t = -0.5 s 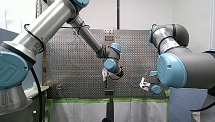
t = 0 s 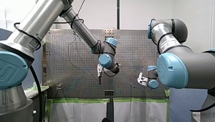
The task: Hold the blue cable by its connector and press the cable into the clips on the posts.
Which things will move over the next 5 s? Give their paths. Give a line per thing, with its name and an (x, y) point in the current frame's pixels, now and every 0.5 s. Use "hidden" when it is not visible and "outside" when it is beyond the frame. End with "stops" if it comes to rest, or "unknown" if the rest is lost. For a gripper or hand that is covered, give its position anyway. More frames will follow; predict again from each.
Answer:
blue cable: (99, 79) (102, 75) (104, 72) (107, 69) stops
robot's left gripper: (117, 70) (113, 64) (110, 59) (104, 59) (98, 69) stops
robot's right gripper: (145, 82) (144, 74) (144, 68) (144, 62) stops

